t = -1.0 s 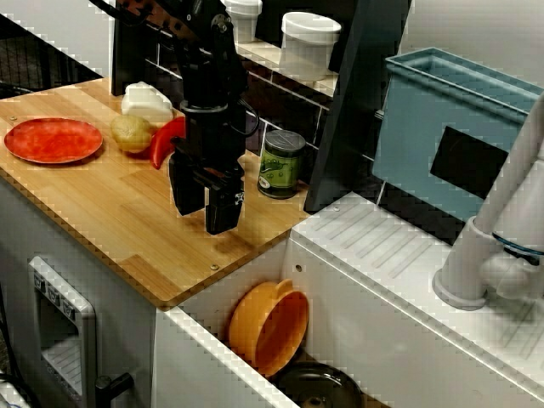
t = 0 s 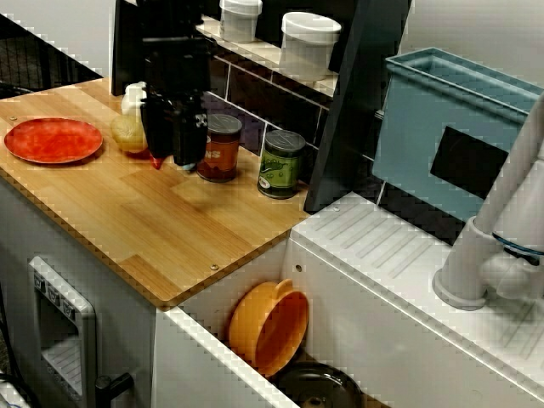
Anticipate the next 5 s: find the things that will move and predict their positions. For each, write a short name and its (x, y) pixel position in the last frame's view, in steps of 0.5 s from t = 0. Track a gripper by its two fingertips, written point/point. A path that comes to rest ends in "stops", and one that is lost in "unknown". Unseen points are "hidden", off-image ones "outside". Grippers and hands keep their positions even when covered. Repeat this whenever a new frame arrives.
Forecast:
black robot gripper: (160, 155)/(189, 163) (172, 150)/(201, 159) (184, 145)/(213, 155) (168, 136)/(197, 142) (158, 132)/(187, 136) (169, 130)/(197, 137) (178, 143)/(204, 153) (178, 148)/(204, 159) (183, 145)/(210, 154) (191, 139)/(218, 149) (195, 137)/(224, 146)

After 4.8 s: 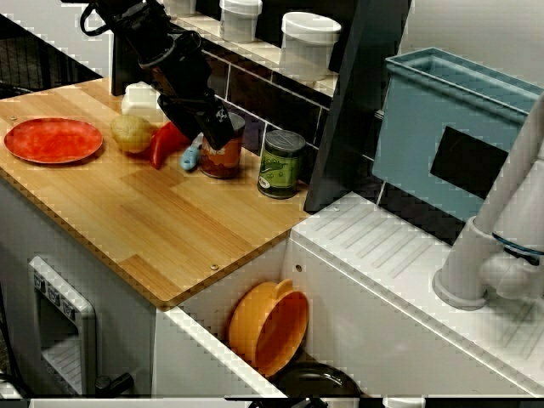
orange can of beans: (222, 145) (224, 143) (227, 140) (228, 140) (231, 138) stops
black robot gripper: (195, 137)/(223, 145) (197, 138)/(225, 146) (199, 139)/(228, 147) (200, 142)/(229, 151) (204, 140)/(233, 148) (206, 139)/(235, 144) (205, 139)/(234, 145) (199, 141)/(228, 147) (192, 136)/(220, 140) (183, 133)/(210, 139) (174, 130)/(201, 135)

